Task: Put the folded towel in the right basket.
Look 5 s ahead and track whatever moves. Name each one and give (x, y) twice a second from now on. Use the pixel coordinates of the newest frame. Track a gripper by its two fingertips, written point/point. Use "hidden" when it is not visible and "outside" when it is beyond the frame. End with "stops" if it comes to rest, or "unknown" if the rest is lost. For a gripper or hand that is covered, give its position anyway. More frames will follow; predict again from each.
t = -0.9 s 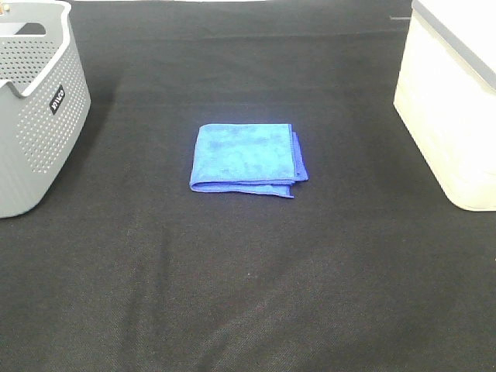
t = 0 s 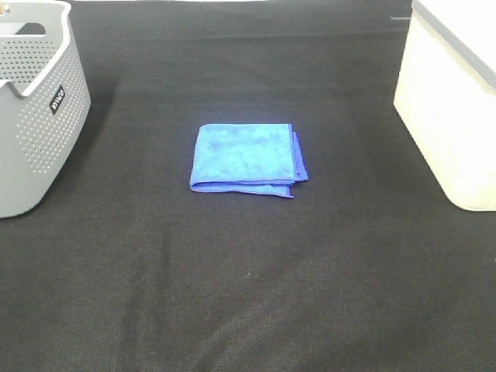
black robot gripper: outside outside outside outside outside outside outside (370, 41)/(447, 67) (311, 80)/(374, 103) (275, 117)/(325, 139) (273, 141)/(317, 162)

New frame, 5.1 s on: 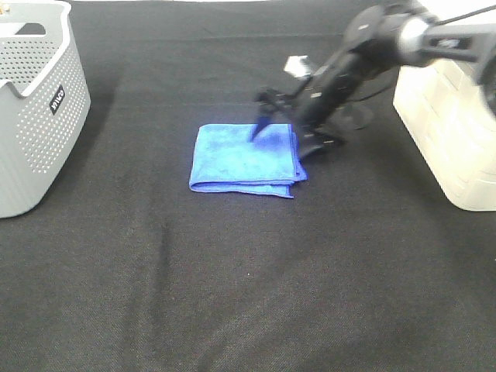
folded blue towel: (246, 159) (230, 160) (246, 109) hidden hidden hidden hidden hidden hidden hidden hidden
black robot gripper: (251, 140)/(297, 160) (234, 158)/(247, 161) (235, 87)/(241, 89) outside outside outside outside outside outside outside outside

